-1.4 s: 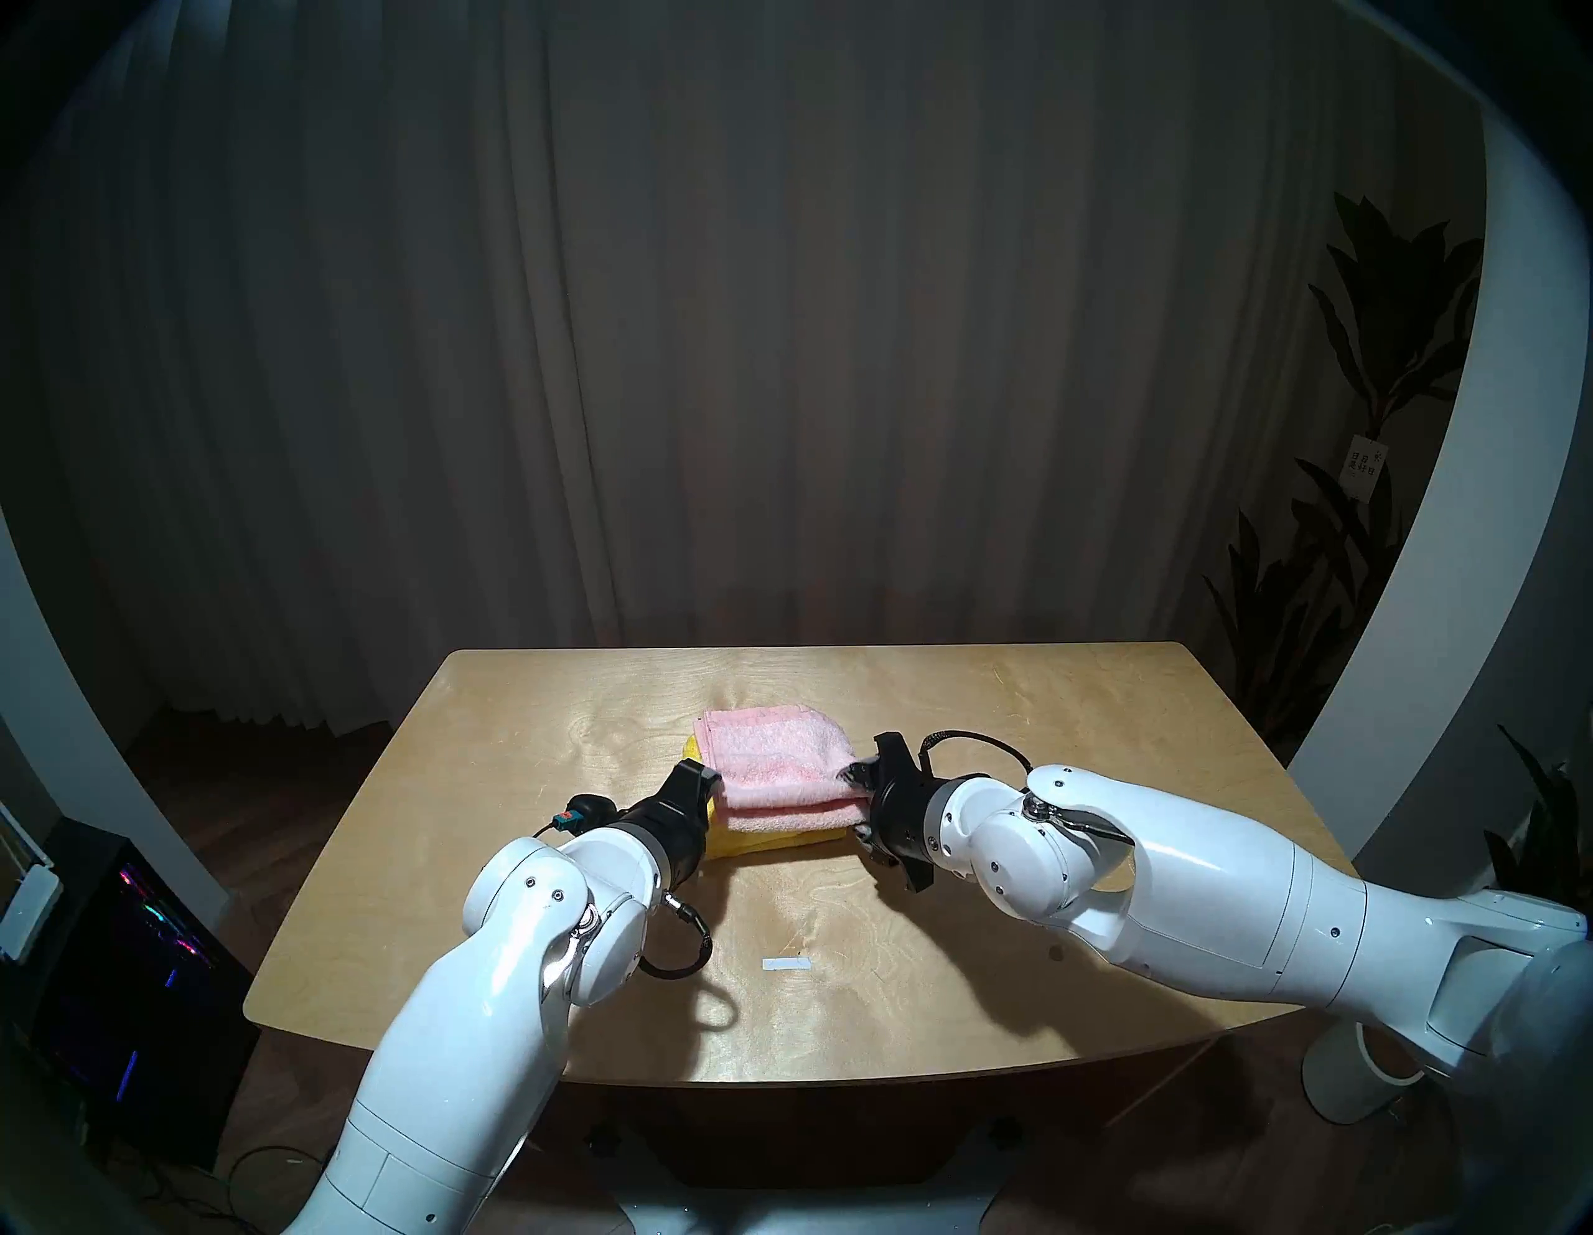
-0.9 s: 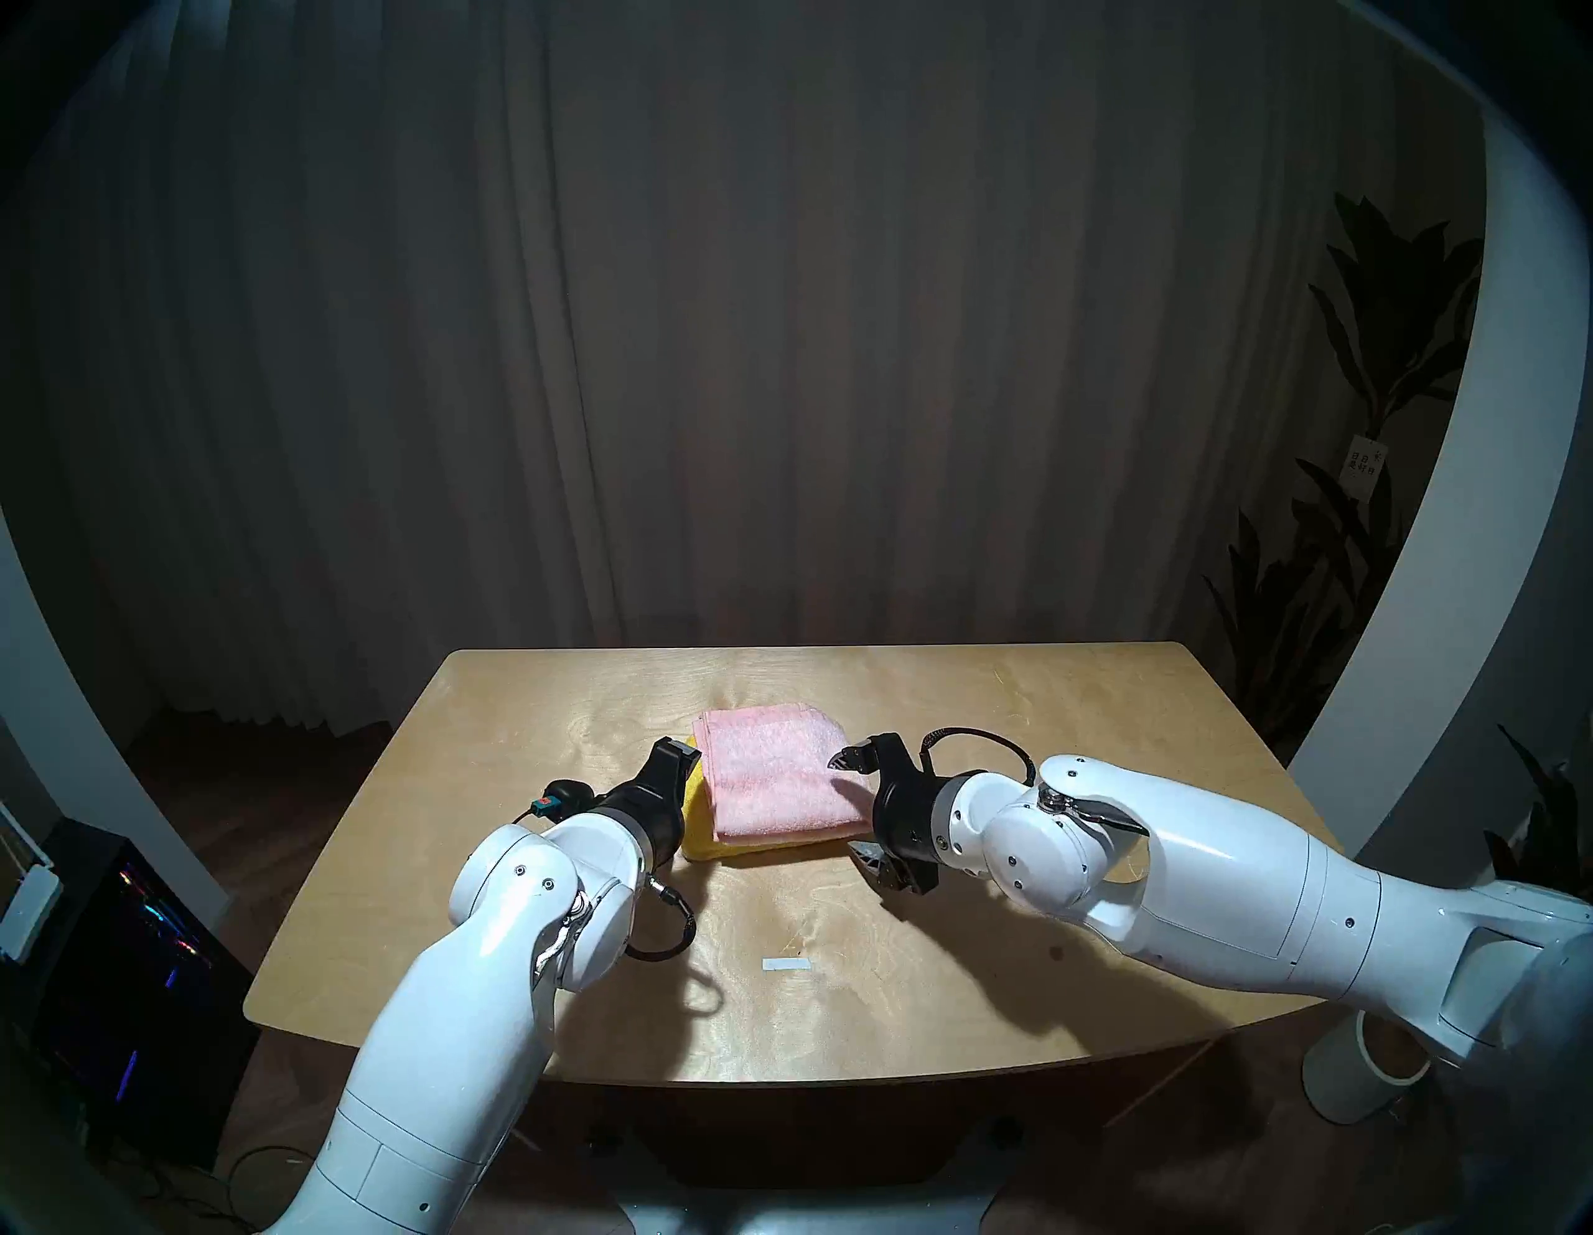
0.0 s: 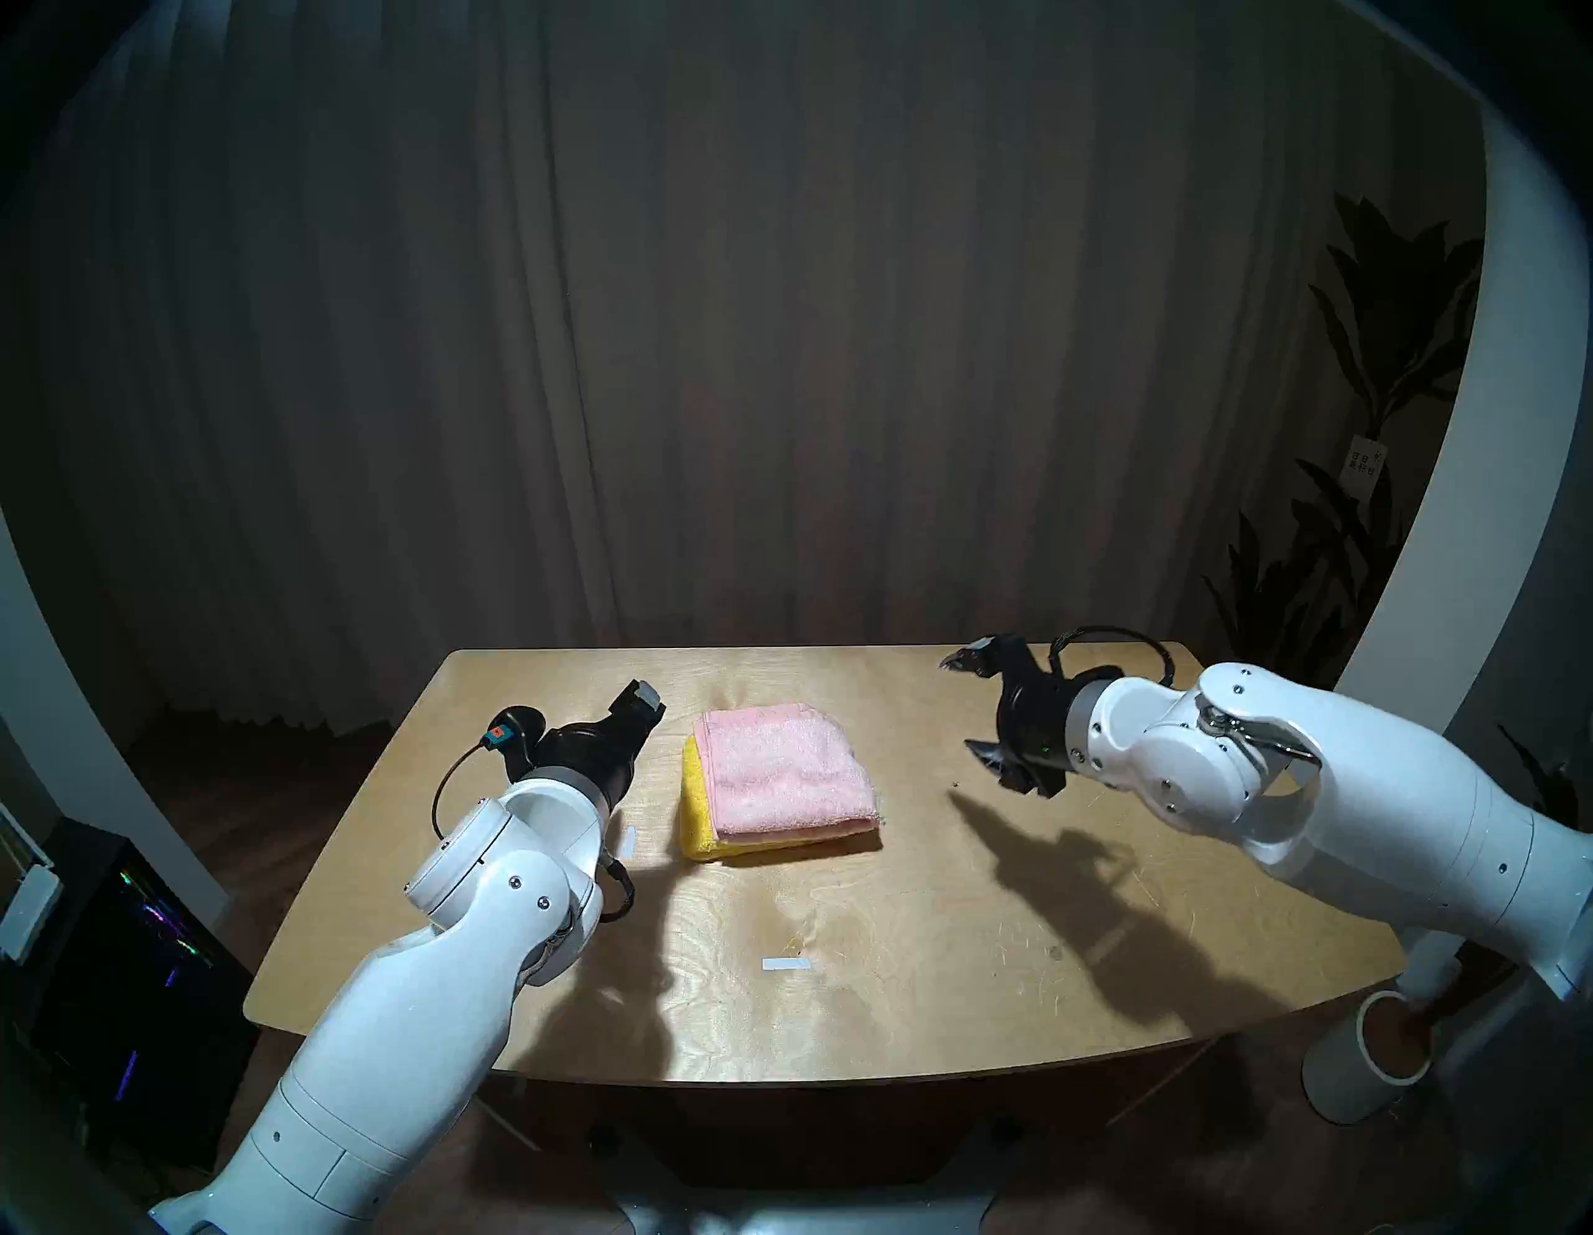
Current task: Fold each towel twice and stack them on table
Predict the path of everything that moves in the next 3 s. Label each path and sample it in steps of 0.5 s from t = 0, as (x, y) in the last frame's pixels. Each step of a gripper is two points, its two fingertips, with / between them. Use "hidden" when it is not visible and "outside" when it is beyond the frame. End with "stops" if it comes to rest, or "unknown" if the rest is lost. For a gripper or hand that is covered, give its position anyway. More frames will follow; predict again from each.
robot's left gripper: (597, 737)/(646, 690) (534, 697)/(601, 673) (526, 671)/(599, 665) (530, 659)/(602, 666) (516, 641)/(586, 652) (525, 635)/(591, 644) (513, 639)/(578, 648)
robot's right gripper: (965, 735)/(944, 665) (1049, 660)/(1022, 601) (1066, 624)/(1026, 584) (1062, 613)/(1012, 598) (1056, 593)/(1005, 594) (1041, 609)/(993, 605) (1050, 612)/(1000, 605)

